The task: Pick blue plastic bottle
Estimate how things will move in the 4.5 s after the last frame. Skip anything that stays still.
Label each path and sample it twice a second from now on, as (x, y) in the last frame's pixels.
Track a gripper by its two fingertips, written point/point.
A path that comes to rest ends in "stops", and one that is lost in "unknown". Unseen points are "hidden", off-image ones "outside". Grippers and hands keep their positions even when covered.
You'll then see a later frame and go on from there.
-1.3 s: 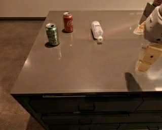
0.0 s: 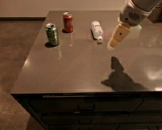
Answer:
clear plastic bottle with blue-white label: (97, 31) (97, 31) (97, 31) (97, 31) (97, 31) (97, 31) (98, 30) (92, 27) (89, 21) (88, 16)
robot gripper: (110, 49)/(119, 22) (100, 40)/(115, 17) (94, 34)/(111, 15) (88, 31)/(108, 17) (88, 33)/(109, 22) (90, 36)/(110, 28) (95, 38)/(105, 35) (91, 35)/(99, 31) (89, 31)/(97, 26) (89, 28)/(96, 23)

